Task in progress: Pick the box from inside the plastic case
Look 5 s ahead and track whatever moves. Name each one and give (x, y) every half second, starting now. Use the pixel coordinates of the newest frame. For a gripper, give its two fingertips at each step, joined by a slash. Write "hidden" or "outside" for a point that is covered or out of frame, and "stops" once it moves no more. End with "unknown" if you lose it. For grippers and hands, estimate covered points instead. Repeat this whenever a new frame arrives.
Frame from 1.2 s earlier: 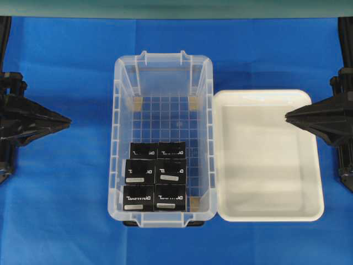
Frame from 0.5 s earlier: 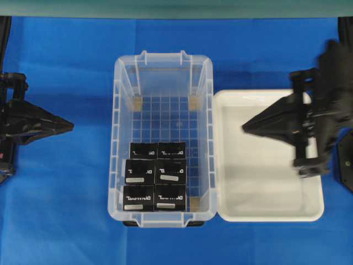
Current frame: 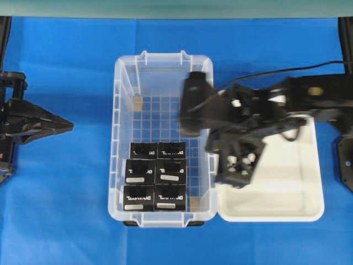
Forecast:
small black box with white label: (171, 172) (171, 172) (171, 172) (171, 172) (171, 172) (171, 172) (171, 169) (194, 151) (221, 128) (248, 106) (266, 125)
robot's left gripper: (60, 118)/(60, 118) (59, 117)/(59, 117) (60, 117)/(60, 117) (60, 114)/(60, 114) (58, 113)/(58, 113) (57, 112)/(57, 112) (58, 110)/(58, 110) (58, 109)/(58, 109) (57, 109)/(57, 109) (57, 109)/(57, 109) (49, 109)/(49, 109)
robot's right gripper: (206, 152)/(206, 152) (179, 158)/(179, 157) (175, 181)/(174, 144) (167, 189)/(166, 149) (167, 187)/(166, 148) (168, 190)/(166, 151) (167, 175)/(167, 137) (168, 173)/(167, 149) (163, 138)/(163, 111) (240, 119)/(238, 87) (265, 138)/(263, 112)

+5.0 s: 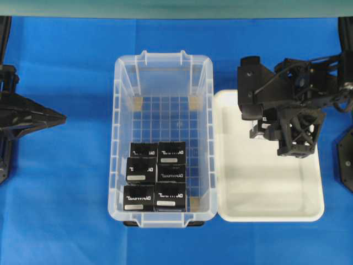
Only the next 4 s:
small black box with white label: (266, 125) (247, 122) (238, 115) stops
robot's right gripper: (265, 138)/(263, 112) (242, 133)/(239, 110) (235, 126)/(233, 105) (234, 126)/(232, 104) (230, 131)/(227, 97) (227, 122)/(228, 86) (238, 93)/(247, 49) (259, 104)/(264, 52) (276, 114)/(278, 61)

